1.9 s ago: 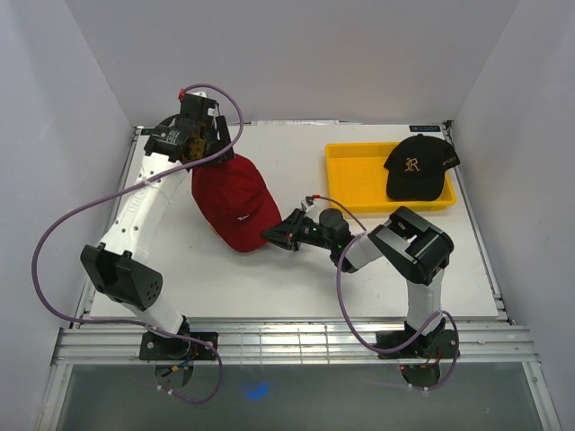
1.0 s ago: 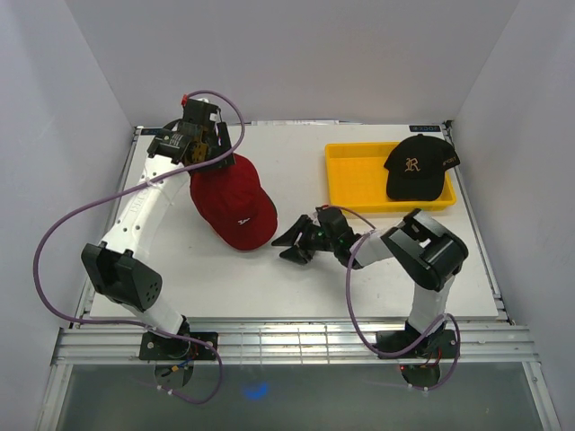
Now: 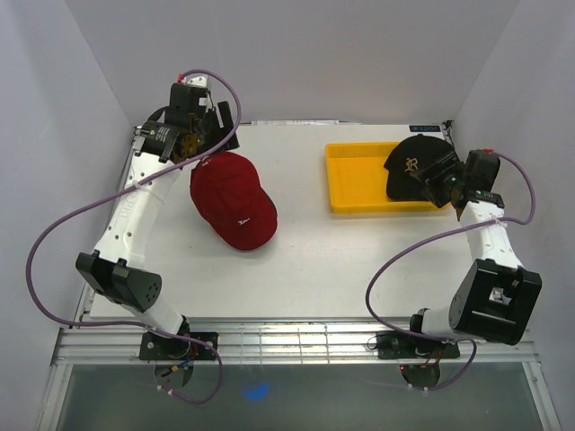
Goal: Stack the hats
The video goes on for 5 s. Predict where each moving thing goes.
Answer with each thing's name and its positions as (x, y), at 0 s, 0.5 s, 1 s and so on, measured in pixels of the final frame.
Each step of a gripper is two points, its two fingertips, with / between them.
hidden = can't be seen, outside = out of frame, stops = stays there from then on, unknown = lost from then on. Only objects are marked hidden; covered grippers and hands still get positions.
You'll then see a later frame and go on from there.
black cap with gold R: (419, 167) (419, 167) (419, 167) (412, 165) (403, 162) (393, 159) (387, 152) (382, 130) (359, 151) (377, 173) (378, 169)
robot's left gripper: (210, 147)/(237, 142) (213, 152)/(239, 146) (217, 154)/(243, 149) (220, 155)/(246, 150) (222, 156)/(248, 151) (221, 155)/(248, 151) (220, 156)/(246, 151) (219, 154)/(246, 150) (218, 155)/(245, 150) (220, 157)/(247, 152) (224, 158)/(251, 153)
robot's right gripper: (412, 173)/(422, 190) (430, 179)/(442, 198) (430, 172)/(444, 193) (425, 176)/(433, 190) (412, 172)/(416, 180) (380, 170)/(386, 178) (372, 167)/(373, 168) (367, 147)/(367, 147) (354, 163)/(354, 163) (378, 179)/(380, 193) (372, 185)/(379, 204)

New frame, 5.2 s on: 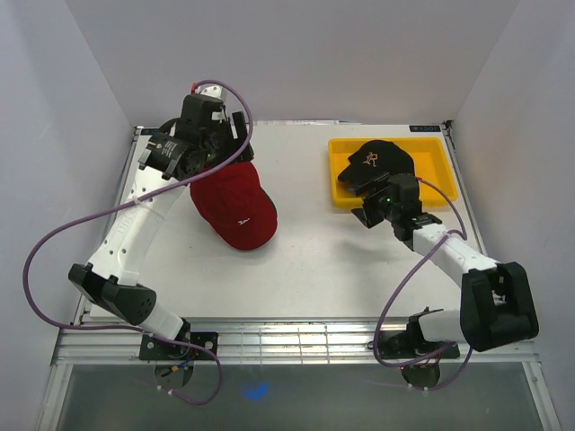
black cap with gold R: (378, 167) (378, 167) (378, 167) (378, 166) (380, 160) (371, 139) (312, 111) (220, 127) (214, 166) (224, 175) (224, 182)
robot's left gripper: (225, 157)/(252, 152) (223, 152)/(250, 147) (223, 151)/(251, 147) (225, 154)/(252, 151) (224, 154)/(251, 151) (215, 151)/(244, 147) (172, 153)/(200, 141) (142, 162)/(169, 145) (134, 152)/(160, 134) (146, 153)/(172, 137) (155, 153)/(181, 140)
robot's right gripper: (346, 188)/(353, 209) (350, 167)/(352, 188) (351, 167)/(352, 188) (356, 171)/(357, 191) (360, 179)/(360, 181) (356, 157)/(357, 157) (313, 123)/(313, 123) (238, 158)/(239, 159) (239, 197)/(240, 197) (252, 208)/(252, 208) (249, 219)/(249, 219)

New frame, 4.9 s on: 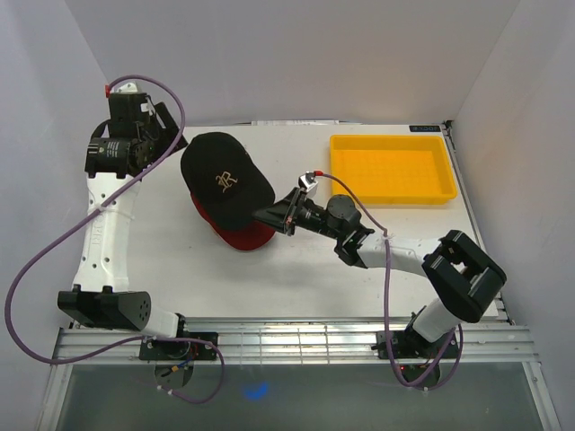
black cap with gold R: (226, 180) (222, 187) (225, 188) (225, 189) (227, 194) (229, 198) (229, 198) (230, 197) stops
robot's left gripper: (154, 154)/(180, 141) (163, 153)/(189, 141) (177, 161)/(202, 151) (181, 157)/(206, 147) (184, 168)/(209, 159) (184, 170)/(209, 161) (184, 172)/(209, 163) (184, 172)/(210, 163) (175, 165)/(201, 155) (158, 165)/(177, 154) (174, 181)/(191, 170)
robot's right gripper: (252, 215)/(252, 215) (247, 220)/(247, 221) (251, 223)/(251, 224) (252, 226)/(252, 226) (254, 236)/(254, 236) (258, 236)/(258, 237) (259, 236)/(259, 237) (264, 233)/(265, 233) (267, 226)/(267, 226) (274, 230)/(274, 230) (276, 234)/(276, 234)

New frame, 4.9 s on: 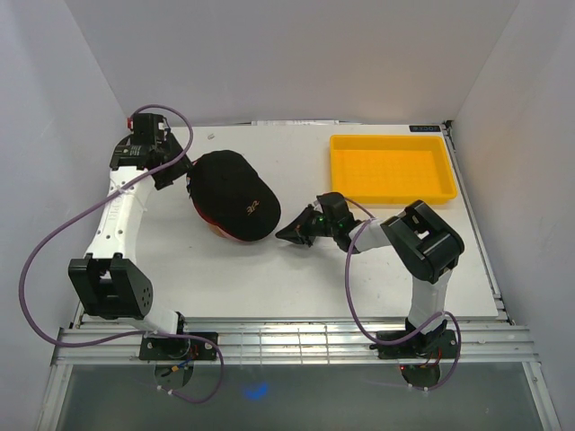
robot's right gripper: (276, 234)/(276, 234) (277, 225)/(277, 225) (281, 223)/(282, 226) (281, 215)/(283, 222) (277, 211)/(280, 218) (274, 214)/(276, 221) (272, 212)/(272, 215) stops

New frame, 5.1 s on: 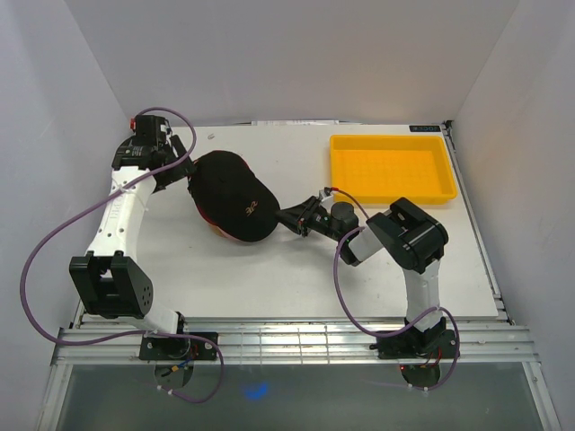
robot's left gripper: (166, 185)/(190, 173) (164, 177)/(190, 163) (163, 166)/(188, 151) (165, 166)/(190, 151) (164, 165)/(190, 150) (166, 161)/(190, 147) (171, 176)/(194, 164) (172, 187)/(193, 176) stops
robot's right gripper: (276, 214)/(276, 216) (276, 214)/(277, 216) (276, 213)/(276, 215) (275, 213)/(276, 215) (282, 225)/(288, 233) (283, 197)/(292, 204) (281, 193)/(292, 200) (281, 193)/(291, 200) (277, 203)/(287, 209) (276, 208)/(286, 214) (275, 213)/(285, 218)

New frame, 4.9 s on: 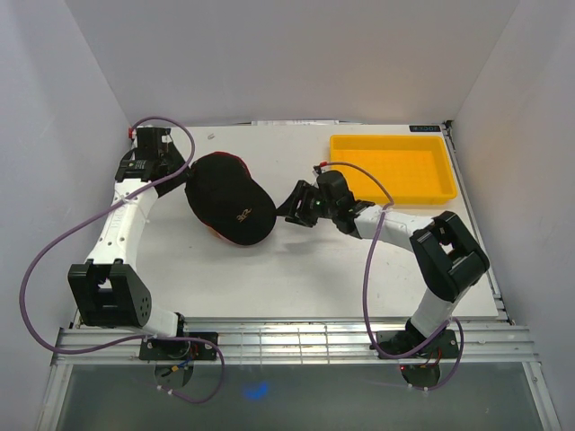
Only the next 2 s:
robot's left gripper: (171, 188)/(188, 177) (166, 190)/(189, 177) (163, 182)/(188, 168) (159, 160)/(185, 145) (161, 151)/(187, 138)
robot's right gripper: (275, 212)/(285, 218) (275, 215)/(285, 220) (276, 216)/(286, 222) (279, 211)/(289, 216) (333, 167)/(356, 173)

